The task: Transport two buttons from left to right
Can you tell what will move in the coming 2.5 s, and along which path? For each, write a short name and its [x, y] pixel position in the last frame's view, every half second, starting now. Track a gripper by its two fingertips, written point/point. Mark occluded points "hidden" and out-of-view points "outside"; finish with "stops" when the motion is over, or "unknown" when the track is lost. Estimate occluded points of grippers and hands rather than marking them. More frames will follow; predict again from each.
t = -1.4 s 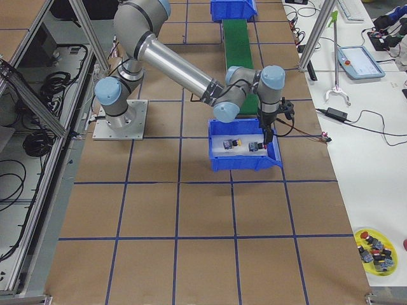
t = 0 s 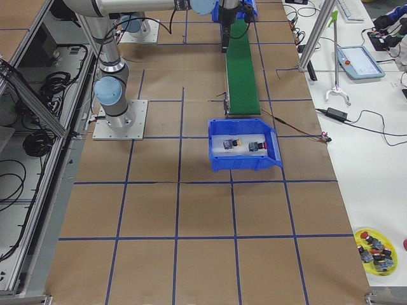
robot's right gripper: [224, 41]/[223, 52] [214, 41]/[214, 52] stops

